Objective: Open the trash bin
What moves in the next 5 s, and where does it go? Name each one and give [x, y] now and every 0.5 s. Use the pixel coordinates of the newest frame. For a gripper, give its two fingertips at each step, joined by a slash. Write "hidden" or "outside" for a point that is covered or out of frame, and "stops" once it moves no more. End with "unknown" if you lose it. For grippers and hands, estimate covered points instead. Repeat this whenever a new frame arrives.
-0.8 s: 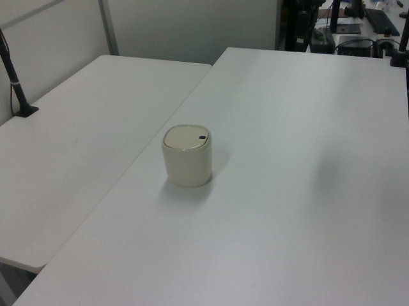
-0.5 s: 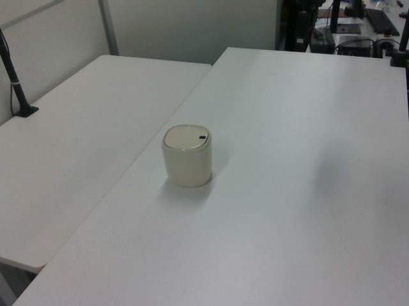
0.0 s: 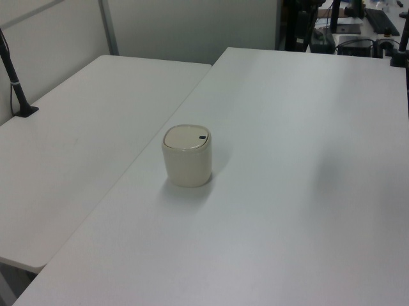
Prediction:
gripper: [306, 41]/[299, 51] [306, 42]/[300, 52] [302, 44]/[303, 54] [284, 52]/[284, 56] [237, 81]/[236, 81] [210, 114]/[210, 114] [199, 127]/[199, 127] [196, 134]/[196, 135] [214, 87]/[207, 88] [279, 59]/[257, 67] [307, 46]/[289, 56]

